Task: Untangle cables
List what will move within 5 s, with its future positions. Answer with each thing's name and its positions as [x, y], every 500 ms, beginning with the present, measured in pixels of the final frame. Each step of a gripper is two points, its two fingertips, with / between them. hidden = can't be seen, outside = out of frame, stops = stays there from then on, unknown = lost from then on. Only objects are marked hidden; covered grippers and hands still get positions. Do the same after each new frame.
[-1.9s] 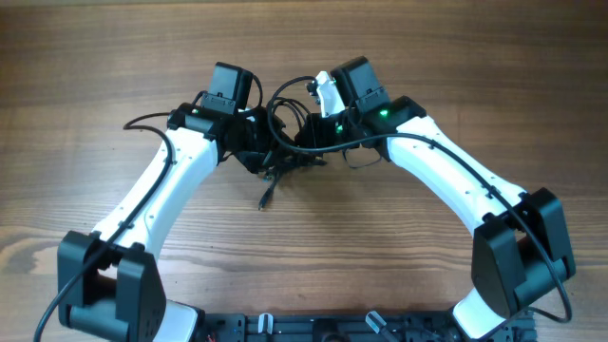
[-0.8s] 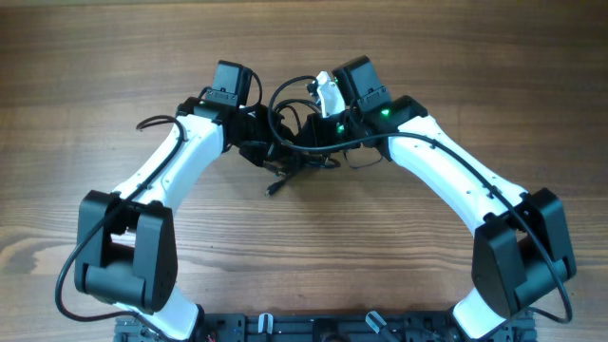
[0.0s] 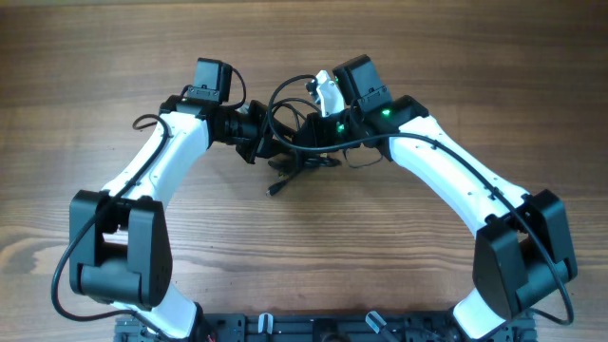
tangled black cables: [295, 149] [295, 152] [295, 154] [298, 160] [304, 167] [295, 166] [289, 166] stops
robot's left gripper: [295, 145]/[299, 135] [293, 154]/[297, 143] [295, 156]/[299, 146] [295, 155]/[295, 155] [298, 154]/[298, 154] [281, 156]/[281, 155] [275, 157]/[275, 156] [274, 155]/[274, 155] [270, 166]/[271, 166] [269, 162]/[269, 162] [270, 161]/[270, 161]
robot's right gripper: [295, 141]/[295, 141] [294, 146]/[294, 146] [290, 149]/[290, 149] [295, 148]/[296, 148] [305, 145]/[323, 146] [301, 138]/[318, 138] [288, 143]/[298, 143] [279, 154]/[288, 152] [282, 145]/[298, 147] [285, 171]/[315, 182] [274, 182]/[304, 205]

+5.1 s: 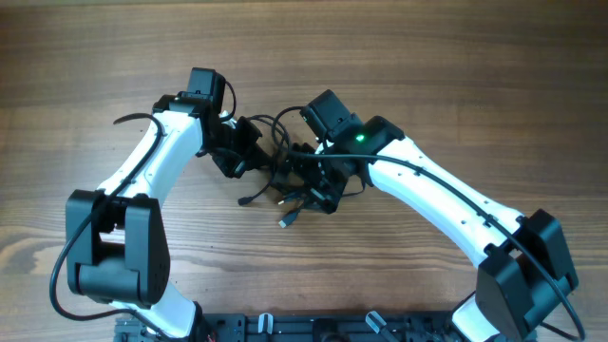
tangled black cables: [287, 169] [289, 169] [294, 168] [292, 161] [288, 155] [288, 153] [290, 155] [292, 158] stops
robot's left gripper: [270, 161]/[270, 161] [276, 164]/[277, 164] [277, 164]/[277, 164] [275, 164]/[277, 161] [274, 155]/[278, 145] [282, 148]/[285, 140] [286, 143]/[290, 136] [277, 129]/[284, 118] [280, 159]/[289, 146] stops
robot's right gripper: [276, 180]/[305, 204] [292, 161]/[317, 188] [298, 145]/[300, 146] [295, 139]/[296, 139] [288, 135]/[290, 135] [289, 133]/[291, 133] [300, 130]/[302, 131] [303, 129]/[305, 130] [297, 132]/[298, 133] stops

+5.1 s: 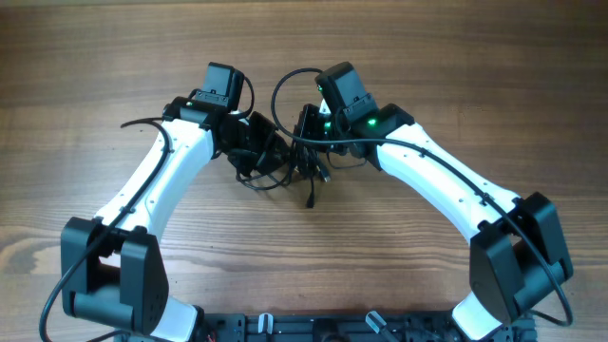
tangled black cables: [291, 161] [294, 161] [295, 160] [291, 153] [278, 146] [272, 147] [266, 148] [260, 143] [258, 133] [267, 131] [281, 133]
robot's left gripper: [284, 162]/[291, 151] [289, 158]/[290, 158] [292, 155]/[292, 155] [283, 145]/[284, 145] [267, 140]/[267, 139] [265, 141]/[265, 141] [269, 144]/[269, 144] [273, 140]/[273, 140] [273, 136]/[273, 136] [273, 131]/[273, 131] [281, 122]/[281, 122]
robot's right gripper: [296, 133]/[297, 133] [296, 133]/[297, 134] [302, 140]/[303, 140] [306, 142]/[309, 143] [312, 150]/[319, 151] [297, 154]/[313, 153] [285, 158]/[296, 152] [282, 157]/[286, 154] [278, 144]/[281, 141] [287, 136]/[293, 133] [287, 138]/[300, 152]

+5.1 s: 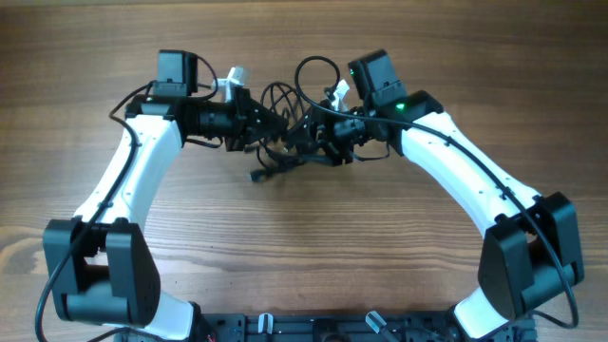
tangled black cables: [284, 134] [280, 120] [280, 121] [279, 123] [277, 132] [274, 142] [272, 152] [270, 157] [267, 163] [266, 169] [265, 174]
robot's left gripper: [286, 123]/[286, 123] [280, 127]/[280, 127] [244, 117]/[244, 117] [243, 114]/[243, 114] [242, 113]/[243, 113] [228, 117]/[229, 116] [235, 117]/[236, 116] stops
robot's right gripper: [284, 140]/[297, 154] [307, 130]/[309, 132] [308, 84]/[308, 84] [298, 90]/[299, 90] [283, 153]/[283, 153] [289, 149]/[289, 149] [302, 103]/[304, 103] [291, 128]/[293, 129] [281, 136]/[292, 142] [276, 148]/[291, 157] [278, 156]/[297, 166]

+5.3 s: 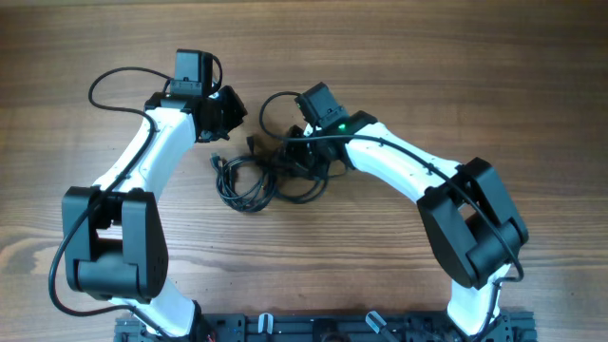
tangled black cables: [265, 178] [261, 173] [257, 173] [248, 176] [245, 179] [245, 184] [246, 185] stops
robot's left gripper: [238, 117]/[240, 115] [238, 117]/[240, 115] [238, 117]/[240, 115] [238, 117]/[240, 115] [238, 117]/[240, 115] [240, 143]/[241, 142] [237, 170]/[241, 168] [244, 176]/[244, 176] [249, 184]/[251, 182] [250, 181]/[253, 177] [249, 182]/[249, 182]
robot's right gripper: [274, 160]/[288, 168] [274, 146]/[276, 147] [264, 150]/[279, 161] [263, 147]/[268, 151] [260, 156]/[270, 166] [263, 163]/[272, 173] [261, 165]/[271, 174] [261, 165]/[271, 175] [262, 167]/[270, 175] [267, 174]/[271, 178] [267, 177]/[267, 177]

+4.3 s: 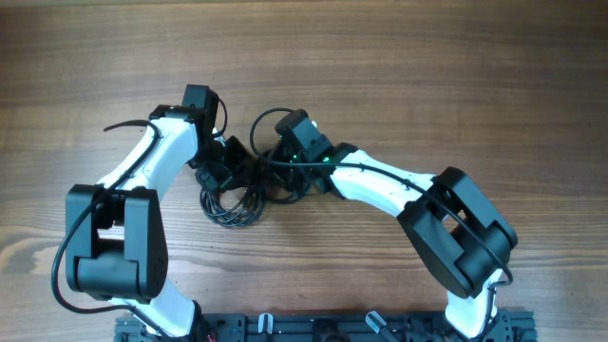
tangled black cables: [249, 189] [248, 190] [245, 190] [244, 191] [244, 191] [244, 190] [251, 182] [258, 175] [254, 188] [252, 188] [252, 181]
robot's left gripper: [249, 184]/[253, 180] [250, 179]/[251, 178] [242, 176]/[245, 173] [235, 194]/[248, 181] [237, 190]/[247, 177] [239, 186]/[241, 181] [242, 171]/[242, 171] [240, 150]/[240, 150] [229, 142]/[229, 142] [224, 142]/[224, 142] [223, 144]/[225, 141]
robot's right gripper: [263, 169]/[270, 175] [268, 177]/[268, 177] [263, 175]/[264, 176] [262, 175]/[262, 176] [262, 175]/[262, 175] [262, 175]/[262, 175] [265, 170]/[265, 170] [273, 174]/[273, 174] [283, 194]/[283, 194] [279, 194]/[279, 194] [265, 167]/[273, 168]

